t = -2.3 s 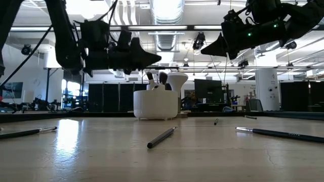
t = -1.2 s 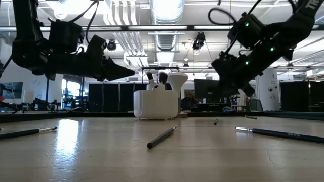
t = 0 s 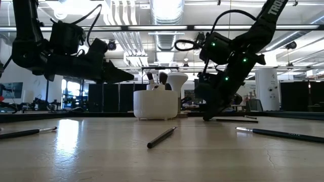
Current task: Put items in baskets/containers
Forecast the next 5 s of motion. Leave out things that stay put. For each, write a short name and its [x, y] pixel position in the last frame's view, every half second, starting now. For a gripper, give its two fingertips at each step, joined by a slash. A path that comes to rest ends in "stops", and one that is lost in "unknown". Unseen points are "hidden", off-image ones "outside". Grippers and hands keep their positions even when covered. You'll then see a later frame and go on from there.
thin black makeup brush: [231, 120] [221, 91] [212, 63] [199, 47] [190, 42] [184, 44] [170, 55] [150, 67] [142, 79] [140, 84] [138, 87]
robot's left gripper: [133, 78]/[133, 78] [152, 71]/[152, 70] [172, 61]/[172, 58] [181, 40]/[181, 36] [183, 28]/[183, 23] [183, 26]/[183, 25] [169, 40]/[169, 40] [151, 58]/[151, 58] [144, 70]/[144, 70] [141, 73]/[144, 73] [141, 76]/[144, 76]
robot's right gripper: [207, 124]/[207, 124] [195, 90]/[195, 90] [190, 41]/[190, 41] [184, 13]/[184, 14] [173, 12]/[173, 13] [173, 11]/[173, 11] [173, 18]/[174, 20] [173, 20]/[174, 23] stops

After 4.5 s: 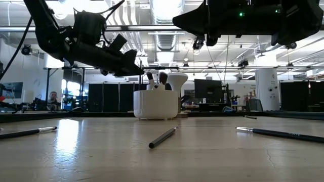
thin black makeup brush: [140, 84] [138, 87] [142, 92] [147, 97] stops
robot's left gripper: [141, 73]/[144, 73] [141, 76]/[144, 76] [143, 78]/[145, 77] [143, 79]/[145, 79] [148, 74]/[148, 74] stops
robot's right gripper: [172, 21]/[173, 23] [172, 21]/[173, 23] [172, 21]/[173, 23] [172, 23]/[173, 25] [175, 31]/[176, 32] [216, 47]/[216, 47] [268, 95]/[268, 95] outside outside outside outside

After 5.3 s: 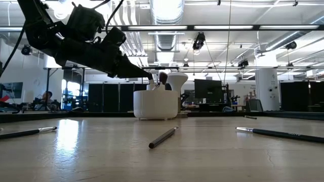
black makeup brush with rounded tip: hidden hidden hidden hidden hidden [303, 100] [230, 68] [199, 35] [189, 19] [188, 14] [182, 31]
robot's left gripper: [147, 75]/[147, 75] [147, 75]/[147, 75] [147, 75]/[147, 75] [147, 76]/[147, 76] [147, 76]/[147, 76] [147, 74]/[149, 72] [163, 51]/[162, 46] [181, 35]/[182, 28] [187, 19]/[187, 12] [190, 9]/[190, 4] [185, 28]/[185, 27]
robot's right gripper: outside outside outside outside outside [291, 97]/[291, 97] [206, 41]/[206, 41] [190, 14]/[190, 15] outside outside outside

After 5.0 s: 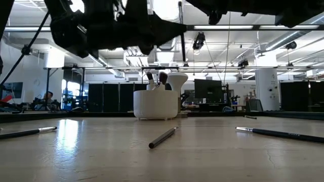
black makeup brush with rounded tip: [182, 31] [154, 34] [145, 58] [148, 77] [144, 86] [143, 93] [145, 96] stops
robot's left gripper: [185, 28]/[185, 27] [157, 32]/[157, 32] [148, 57]/[148, 57] [149, 73]/[149, 73] [149, 83]/[150, 83] [147, 85]/[148, 85] [145, 80]/[147, 79] [148, 65]/[150, 63] [151, 61]/[153, 61] [143, 49]/[144, 48] [105, 67]/[105, 67]
robot's right gripper: outside outside outside outside outside outside outside outside outside [187, 18]/[187, 18] [189, 24]/[189, 24]

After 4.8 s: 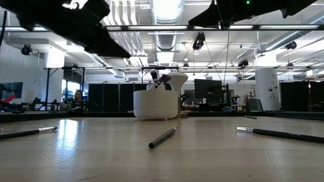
black brush with silver ferrule: [22, 133] [22, 133] [21, 133] [18, 131] [24, 124] [70, 94] [135, 55] [141, 46] [144, 44] [144, 43] [145, 45]
robot's left gripper: [130, 54]/[130, 54] [70, 94]/[72, 92] [49, 116]/[54, 116] [47, 128]/[52, 129] [46, 130]/[46, 130] [101, 70]/[101, 70] [141, 31]/[141, 31] [144, 17]/[144, 17] [144, 14]/[144, 14] stops
robot's right gripper: [189, 24]/[189, 24] [189, 25]/[189, 25] [189, 27]/[189, 27] [190, 30]/[190, 30] [190, 29]/[190, 29] [190, 29]/[190, 29] [189, 28]/[189, 28] [178, 22]/[178, 24] [148, 24]/[150, 30] [136, 28]/[139, 32] [139, 31]/[139, 31]

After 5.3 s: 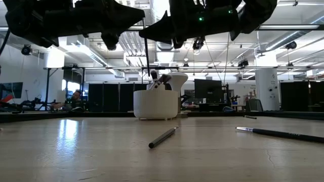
black brush with silver ferrule: [146, 47] [181, 44] [191, 51] [192, 62] [176, 78] hidden hidden hidden hidden hidden hidden
robot's left gripper: [144, 16]/[144, 14] [143, 28]/[144, 24] [136, 35]/[136, 33] [127, 53]/[127, 53] [123, 57]/[123, 57] [123, 62]/[123, 62] [127, 66]/[127, 66] [122, 79]/[122, 79] [93, 84]/[93, 83] [41, 102]/[38, 103] outside
robot's right gripper: [140, 33]/[140, 33] [175, 30]/[175, 30] [203, 39]/[203, 39] [182, 55]/[182, 55] [169, 71]/[169, 71] [170, 72]/[171, 73] [173, 70]/[173, 70] [188, 62]/[188, 62] [196, 58]/[196, 58] [196, 60]/[196, 60] [196, 61]/[196, 62]

